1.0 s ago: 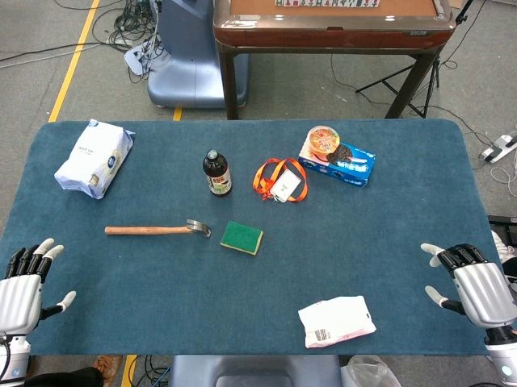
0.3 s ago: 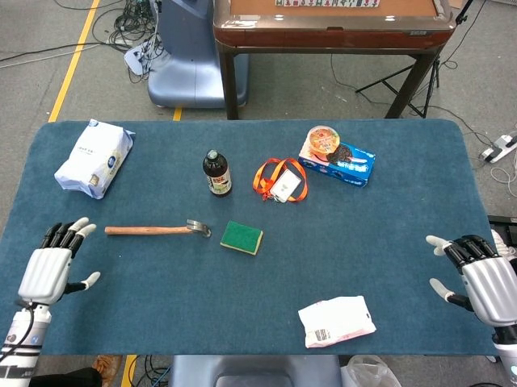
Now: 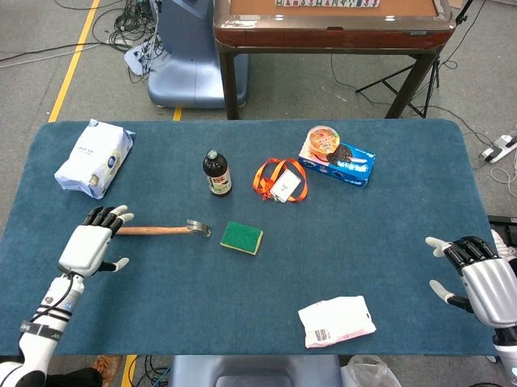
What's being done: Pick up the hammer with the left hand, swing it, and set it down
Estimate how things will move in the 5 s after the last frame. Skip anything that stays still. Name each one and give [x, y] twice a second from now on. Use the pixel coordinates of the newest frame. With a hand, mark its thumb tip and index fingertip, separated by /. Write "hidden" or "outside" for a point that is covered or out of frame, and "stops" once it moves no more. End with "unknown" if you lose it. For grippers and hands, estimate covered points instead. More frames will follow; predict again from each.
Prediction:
wooden-handled claw hammer: [160, 230] [160, 230] [160, 230] [160, 229] [160, 228] [159, 227] [158, 228] [162, 227] [169, 223] [186, 228] [191, 229]
left robot hand: [128, 260]/[132, 216] [157, 245]/[164, 214] [170, 239]/[176, 218] [171, 237]/[177, 222] [170, 234]/[175, 223] [169, 233]/[174, 223] [170, 234]/[174, 223] [180, 234]/[186, 224] [186, 230]/[193, 221] [200, 235]/[207, 226] [206, 235]/[212, 226]
right robot hand: [431, 281]/[427, 239] [439, 284]/[435, 241] [443, 285]/[440, 242] [444, 284]/[442, 242] [445, 285]/[443, 243] [444, 285]/[443, 242] [443, 284]/[442, 241] [443, 285]/[442, 241] [441, 285]/[439, 242] [443, 285]/[442, 243] [448, 285]/[448, 244]

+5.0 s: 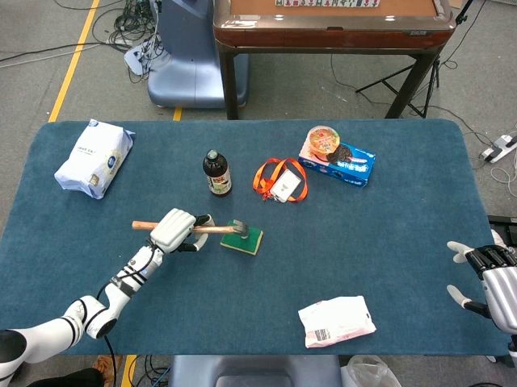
wooden-handled claw hammer: [191, 229] [187, 227] [181, 218] [185, 227] [184, 225] [177, 216] [177, 228] [174, 229] [160, 228] [158, 239] [158, 239]
left robot hand: [206, 235]/[212, 226] [202, 232]/[208, 224] [188, 223]/[195, 212] [200, 234]/[206, 226] [197, 230]/[202, 222] [184, 220]/[191, 212] [191, 232]/[196, 224] [190, 233]/[194, 224] [176, 232]/[184, 220] [161, 237]/[165, 196] [122, 242]/[116, 198]

